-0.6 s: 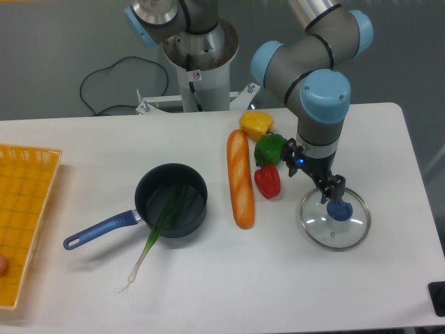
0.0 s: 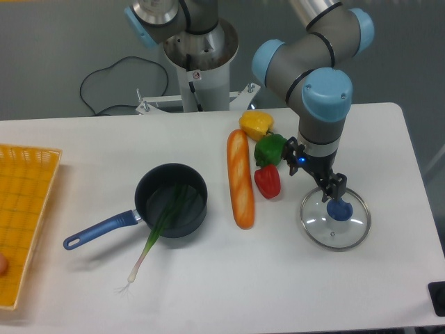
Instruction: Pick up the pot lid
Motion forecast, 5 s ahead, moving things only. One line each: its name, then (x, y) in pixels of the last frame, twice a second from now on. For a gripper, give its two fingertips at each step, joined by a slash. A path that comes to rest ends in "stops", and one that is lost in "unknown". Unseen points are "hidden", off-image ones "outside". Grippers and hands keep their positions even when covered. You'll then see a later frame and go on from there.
gripper: (326, 198)/(296, 174) (333, 198)/(303, 174) (346, 200)/(314, 179) (370, 208)/(336, 189) (362, 214)/(330, 194) (358, 216)/(326, 195) (354, 219)/(323, 198) (353, 219)/(323, 199) (350, 218)/(324, 200) (346, 217)/(326, 202) (344, 214)/(329, 203)

